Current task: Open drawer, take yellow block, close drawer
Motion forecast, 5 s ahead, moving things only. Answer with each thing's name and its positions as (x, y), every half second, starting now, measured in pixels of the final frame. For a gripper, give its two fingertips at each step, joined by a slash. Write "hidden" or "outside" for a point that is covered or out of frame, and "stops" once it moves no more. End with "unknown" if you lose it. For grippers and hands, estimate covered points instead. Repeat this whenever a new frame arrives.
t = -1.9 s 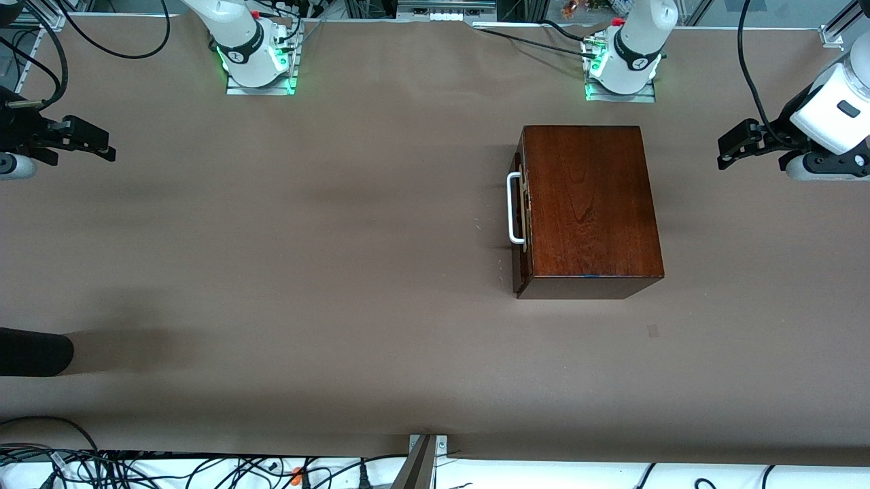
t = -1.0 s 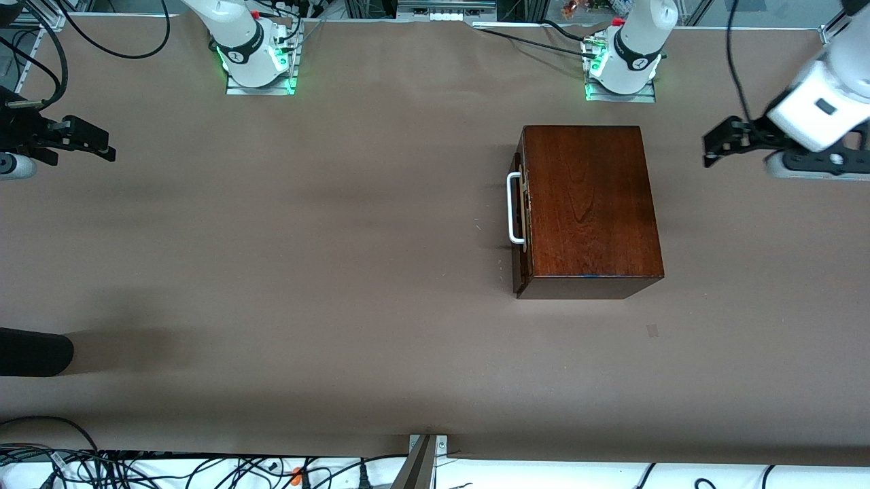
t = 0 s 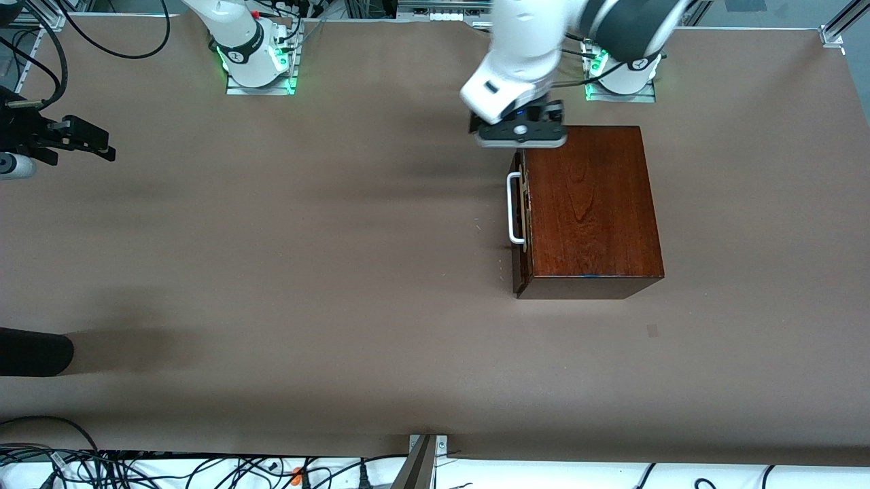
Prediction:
wooden drawer with white handle: (576, 209) (576, 209) (576, 209) (576, 209) (576, 209) (576, 209) (567, 209) (556, 209) (540, 210) (525, 211) (516, 211)
robot's left gripper: (486, 145)/(534, 146) (471, 177)/(515, 176) (473, 195)/(514, 194) (476, 202)/(514, 202) (474, 205)/(512, 205) (470, 206)/(508, 205) (462, 206)/(500, 205) (452, 206)/(489, 205) (437, 206)/(475, 205) (421, 206)/(458, 206) (412, 208)/(450, 208)

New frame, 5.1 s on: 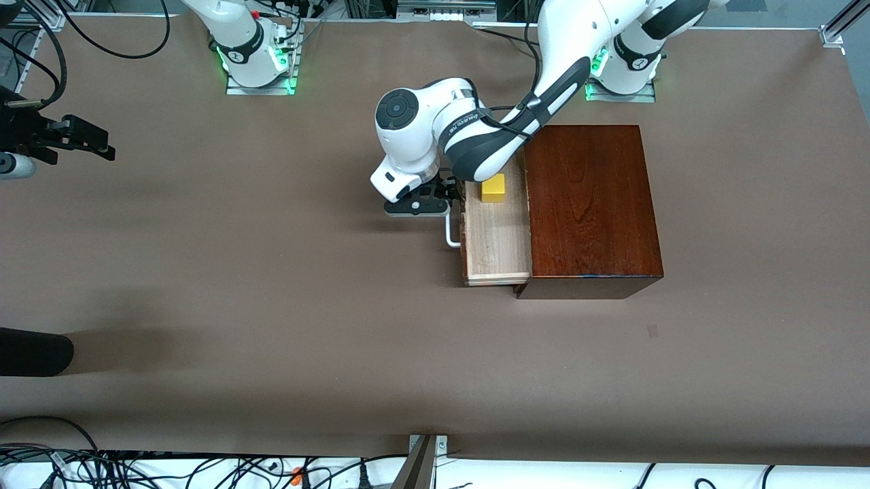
robot's left gripper: (409, 209)/(446, 209) (399, 208)/(438, 209) (407, 192)/(452, 192) (498, 200)/(547, 197) (581, 222)/(629, 215) (651, 215)/(701, 216) (720, 191)/(776, 195) (723, 184)/(779, 188) stops
robot's right gripper: (57, 158)/(110, 155) (57, 158)/(110, 155) (58, 158)/(110, 155) (73, 161)/(124, 157) (136, 164)/(186, 164) (254, 179)/(297, 191) (352, 186)/(384, 215) (430, 176)/(444, 214) (466, 161)/(476, 198) (476, 169)/(485, 203) (479, 172)/(487, 203)

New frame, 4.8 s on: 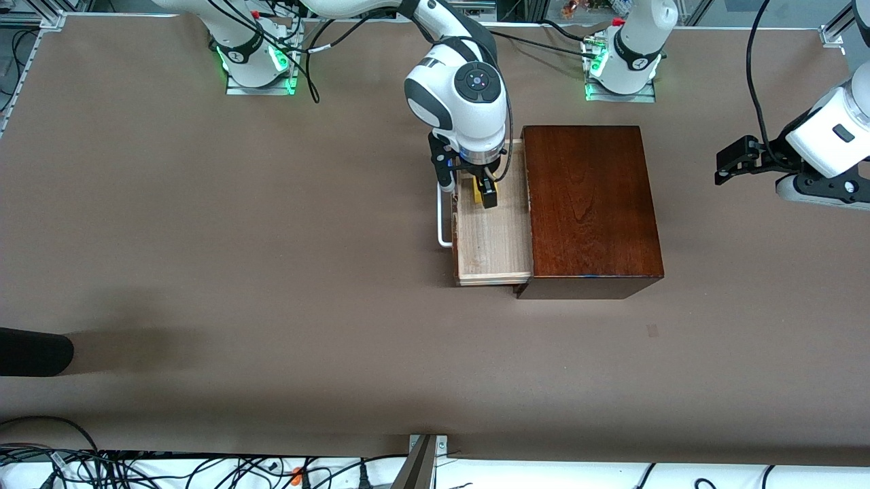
yellow block: (485, 187) (483, 188) (463, 193) (390, 214) (303, 242) (250, 249) (254, 249) stops
robot's left gripper: (719, 182)/(776, 190) (719, 182)/(776, 190) (721, 182)/(777, 190) (718, 182)/(775, 191) (712, 178)/(770, 189) (629, 147)/(686, 169) (555, 113)/(604, 143) (469, 102)/(504, 139) (445, 130)/(452, 171) (425, 153)/(420, 189) (433, 182)/(426, 216)
robot's right gripper: (478, 170)/(486, 204) (481, 181)/(486, 201) (469, 177)/(477, 198) (387, 206)/(402, 226) (281, 240)/(302, 254) (230, 250)/(253, 255) (245, 252)/(266, 253) (236, 249)/(270, 250) (183, 239)/(226, 241) (122, 219)/(174, 221) (75, 196)/(126, 197)

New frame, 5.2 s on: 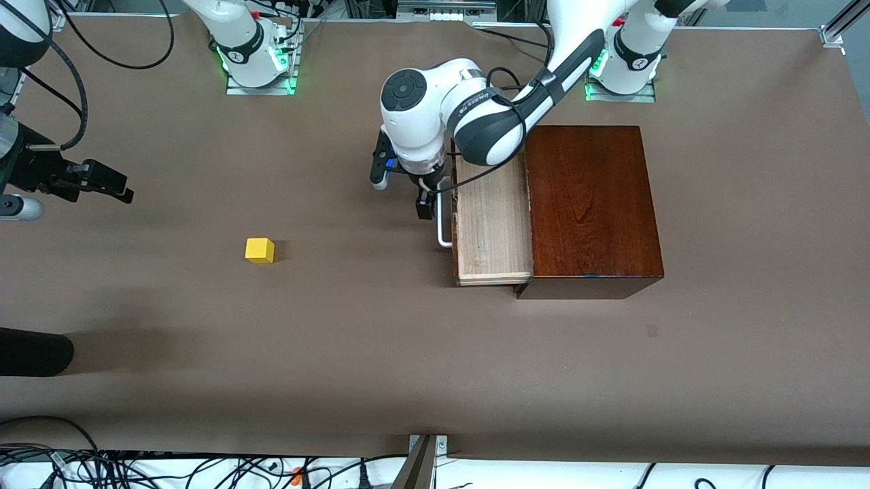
wooden drawer with white handle: (506, 211) (510, 210) (515, 209) (545, 209) (567, 209) (576, 209) stops
robot's left gripper: (436, 186)/(430, 220) (448, 192)/(443, 227) (459, 187)/(456, 223) (486, 189)/(487, 226) (509, 190)/(512, 228) (516, 190)/(521, 228) (469, 176)/(483, 209) (450, 162)/(489, 180) (533, 180)/(589, 180) (646, 196)/(703, 191) (706, 177)/(763, 178)
robot's right gripper: (77, 196)/(127, 197) (52, 162)/(108, 163) stops

